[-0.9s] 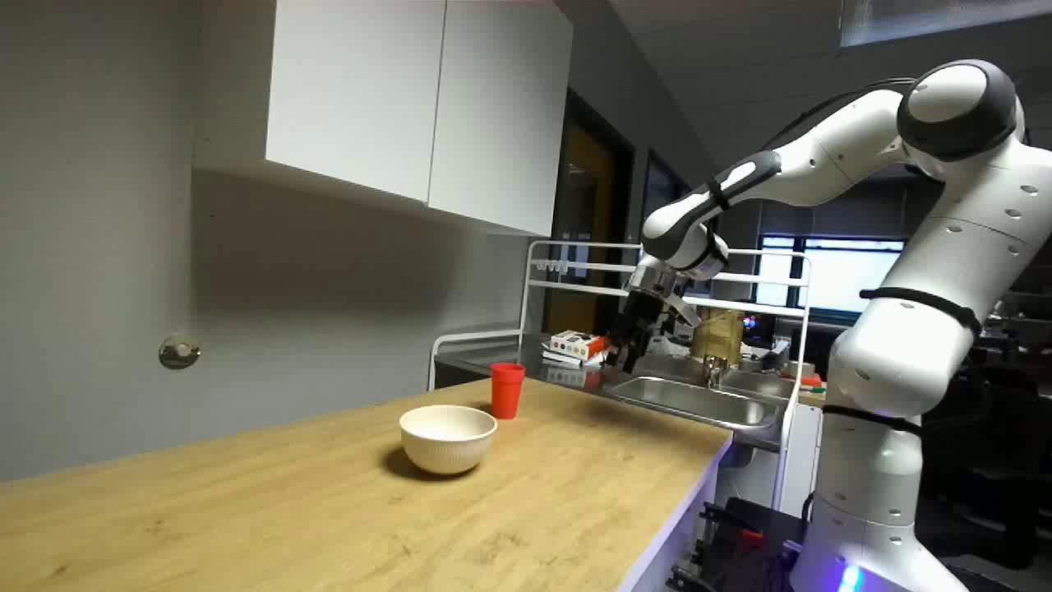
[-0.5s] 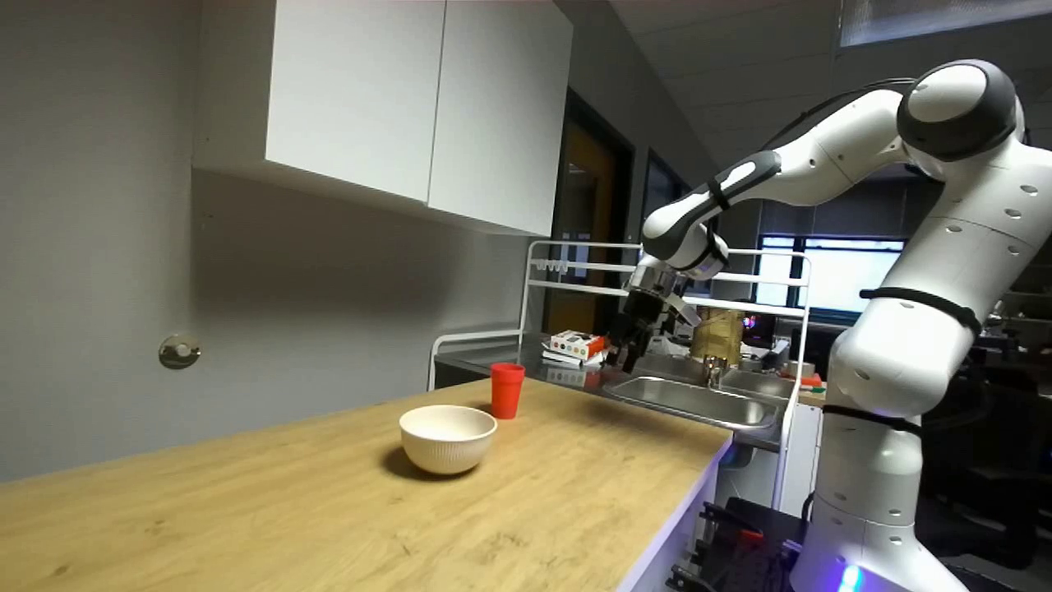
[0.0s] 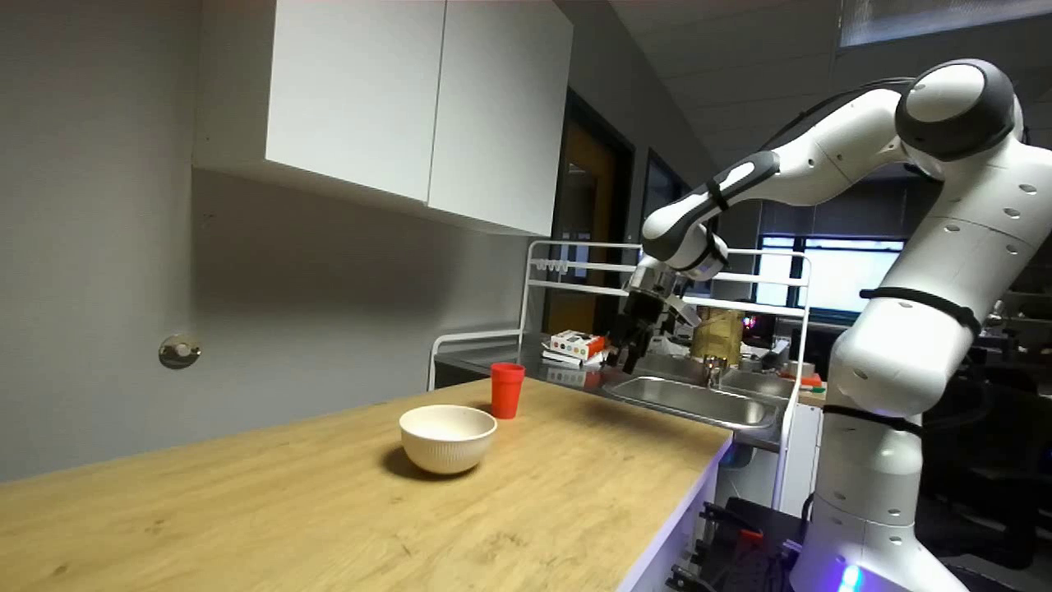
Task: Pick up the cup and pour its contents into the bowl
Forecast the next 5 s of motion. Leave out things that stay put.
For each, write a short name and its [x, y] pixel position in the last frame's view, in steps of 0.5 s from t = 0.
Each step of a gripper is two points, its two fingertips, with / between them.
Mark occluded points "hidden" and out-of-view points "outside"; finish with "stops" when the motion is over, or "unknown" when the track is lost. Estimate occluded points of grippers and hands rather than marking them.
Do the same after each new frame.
gripper: [628, 372]/[612, 366] [612, 374]/[595, 368] [574, 368]/[555, 363] [544, 364]/[524, 359] [537, 376]/[516, 372] [532, 395]/[520, 394] [523, 387]/[522, 387] [522, 380]/[521, 380] [513, 385]/[512, 386] [500, 372]/[499, 374] [491, 371]/[490, 373]

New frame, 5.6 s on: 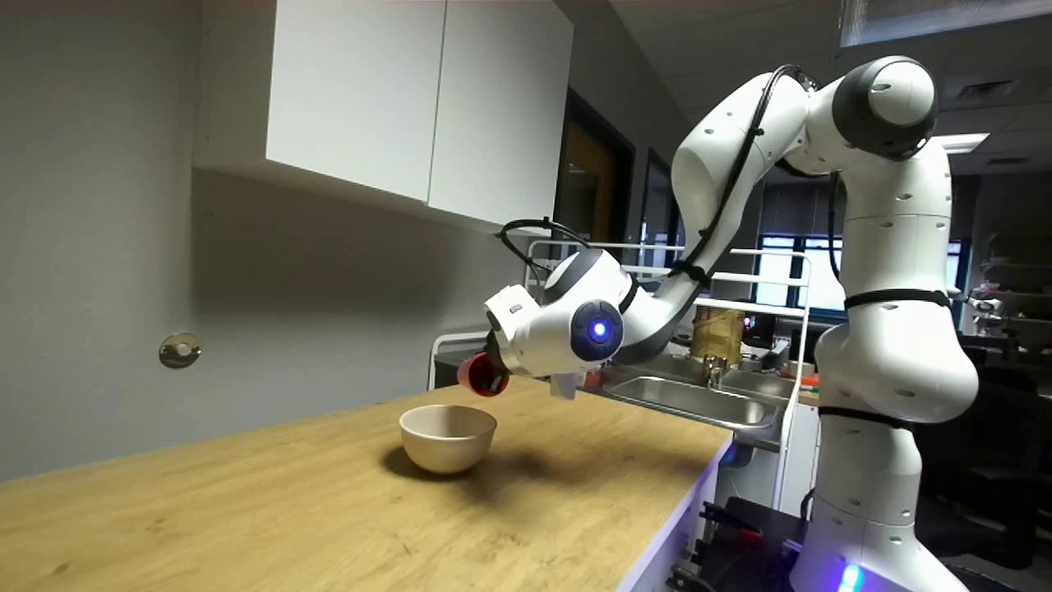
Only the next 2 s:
red plastic cup: [483, 375] [472, 389] [454, 401] [440, 386] [429, 372]
gripper: [479, 356]/[479, 358] [469, 363]/[469, 366] [450, 375]/[450, 378] [435, 357]/[434, 359] [427, 340]/[426, 342]

